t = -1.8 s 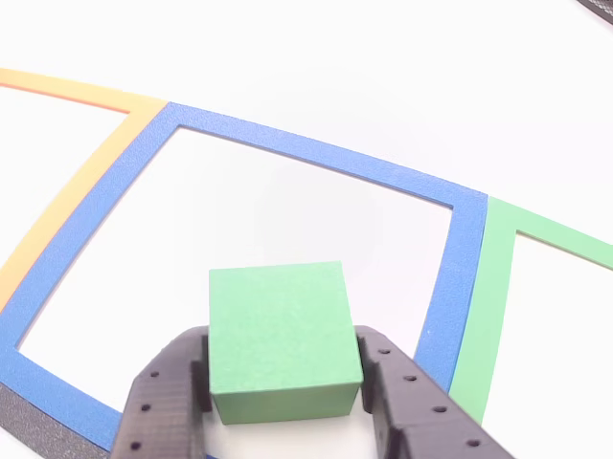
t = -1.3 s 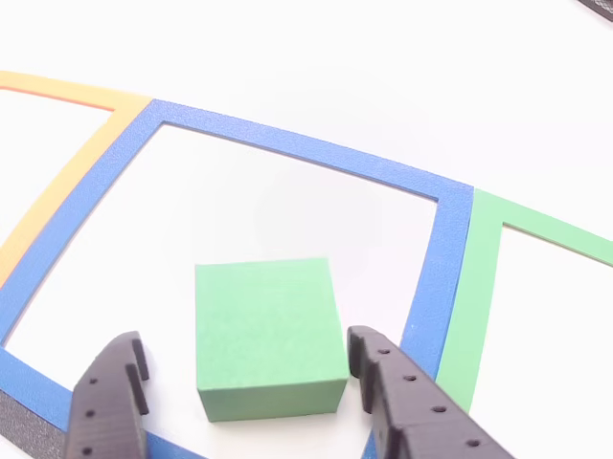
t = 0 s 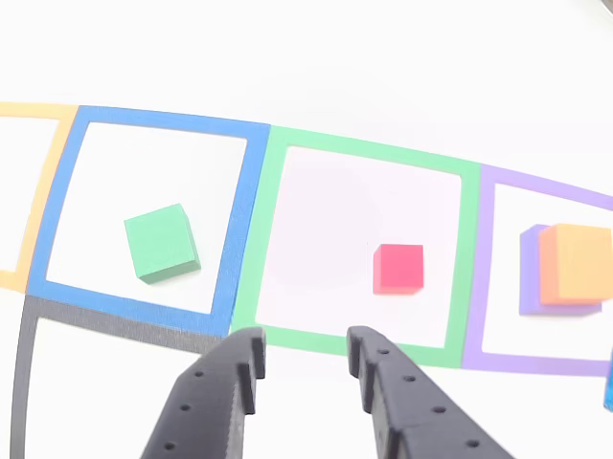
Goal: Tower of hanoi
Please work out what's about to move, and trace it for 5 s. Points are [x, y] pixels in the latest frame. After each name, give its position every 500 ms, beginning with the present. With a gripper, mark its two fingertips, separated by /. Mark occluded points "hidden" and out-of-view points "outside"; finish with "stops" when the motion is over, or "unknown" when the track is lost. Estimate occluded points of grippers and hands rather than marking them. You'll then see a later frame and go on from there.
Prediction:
green cube: [163, 244] [89, 262] [15, 280] [0, 314] hidden hidden hidden hidden hidden hidden hidden
small red cube: [398, 269] [316, 251] [234, 234] [209, 291] [224, 344] [269, 345] [288, 349] [303, 352] stops
orange block: [578, 265] [516, 215] [454, 166] [471, 202] [512, 249] [567, 255] [590, 256] [610, 257] [611, 258] [611, 258] [591, 308]
black two-finger gripper: [258, 329]/[355, 328] [225, 329]/[355, 328] [192, 329]/[355, 328] [153, 331]/[355, 328] [145, 332]/[355, 328] [141, 333]/[356, 328] [143, 332]/[357, 328] [157, 331]/[358, 328] [222, 328]/[358, 328] [244, 329]/[358, 328] [244, 329]/[358, 328]

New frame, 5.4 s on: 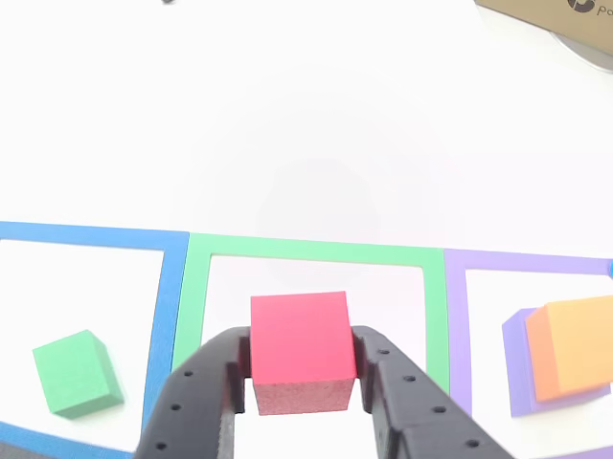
green cube: [79, 375] [231, 246] [268, 207] [290, 280] [290, 363] [289, 395] [284, 386] [280, 376] [281, 369] [289, 368] [291, 373]
orange block: [576, 348] [555, 261] [600, 272] hidden hidden hidden hidden hidden hidden hidden hidden

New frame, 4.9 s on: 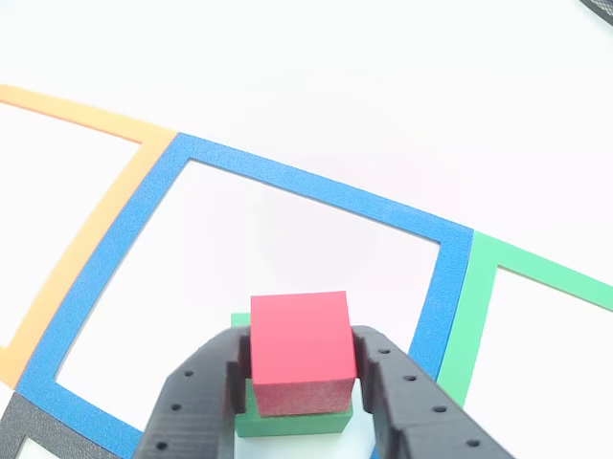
green cube: [291, 373] [289, 374] hidden hidden [156, 301] [90, 281] [46, 368] [12, 417] hidden hidden hidden
small red cube: [303, 353] [301, 357] [295, 419] [250, 402] [150, 294] [81, 273] [37, 361] [7, 413] hidden hidden hidden
orange block: hidden hidden hidden hidden [537, 293] [398, 215] [284, 259] [253, 285] [266, 347] [217, 433] [165, 453]
black two-finger gripper: [244, 329]/[358, 328] [238, 329]/[356, 328] [193, 330]/[356, 328] [220, 331]/[355, 328] [301, 332]/[355, 328] [302, 333]/[355, 328] [295, 332]/[355, 328] [262, 330]/[355, 328] [128, 339]/[355, 328] [16, 382]/[355, 328] [0, 398]/[355, 328]

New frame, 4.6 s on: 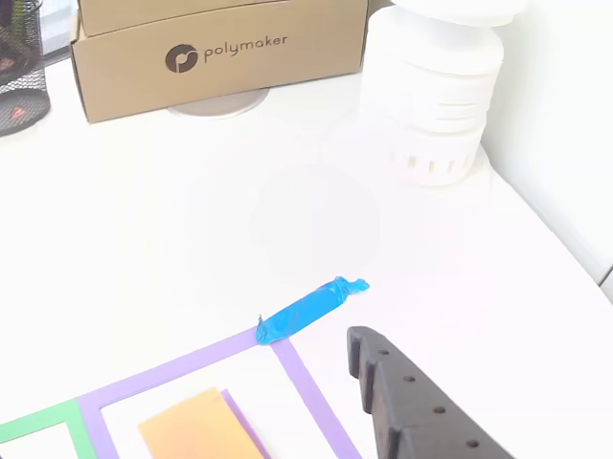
orange block: [203, 449] [155, 454] [147, 440] [179, 418] [188, 412] [209, 400] [227, 394] [238, 377] [247, 369] [246, 363] [252, 359]
black two-finger gripper: [0, 392]/[355, 328] [0, 399]/[355, 328] [0, 404]/[355, 328] [0, 403]/[355, 328] [0, 398]/[355, 328] [0, 389]/[355, 328] [0, 377]/[355, 328] [15, 360]/[355, 328] [52, 348]/[355, 328] [91, 339]/[355, 328] [127, 334]/[355, 328]

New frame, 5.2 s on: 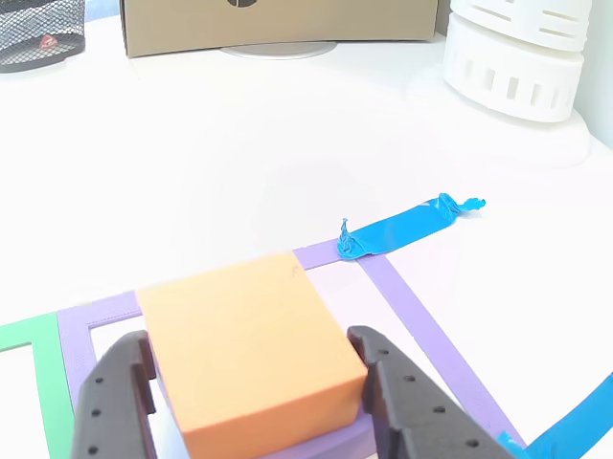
green cube: hidden hidden hidden hidden hidden hidden [62, 386] [92, 276] [65, 300] [16, 329] hidden
small red cube: hidden hidden hidden hidden hidden hidden [52, 383] [83, 271] [54, 293] [2, 318] hidden
orange block: [254, 357] [266, 336] [265, 332] [264, 327] stops
black two-finger gripper: [142, 332]/[355, 328] [162, 331]/[363, 328] stops

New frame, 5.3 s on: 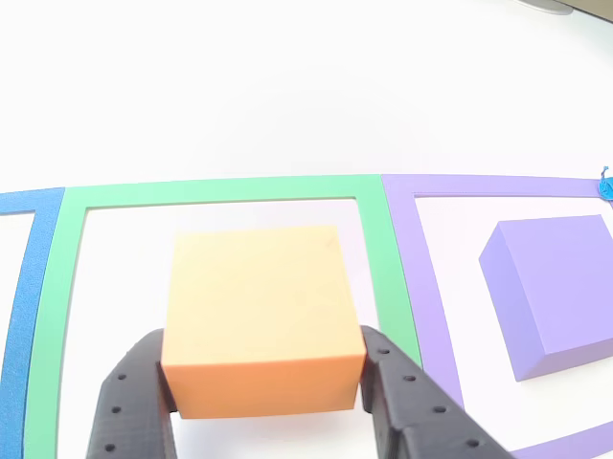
green cube: hidden hidden hidden hidden hidden hidden hidden hidden [171, 253] [201, 256] [231, 258]
small red cube: hidden hidden hidden hidden hidden hidden hidden hidden [165, 246] [198, 245] [231, 243]
orange block: [262, 324] [262, 324] [262, 324] [262, 325] [261, 331] [259, 360] [300, 325] [340, 290] [384, 277] [433, 298] [482, 318]
black two-finger gripper: [162, 331]/[364, 328] [162, 331]/[364, 328] [162, 331]/[364, 328] [162, 331]/[364, 328] [151, 332]/[363, 328] [97, 339]/[355, 328] [174, 336]/[355, 328] [252, 334]/[355, 328] [274, 333]/[355, 328] [212, 332]/[355, 328] [149, 332]/[355, 328]

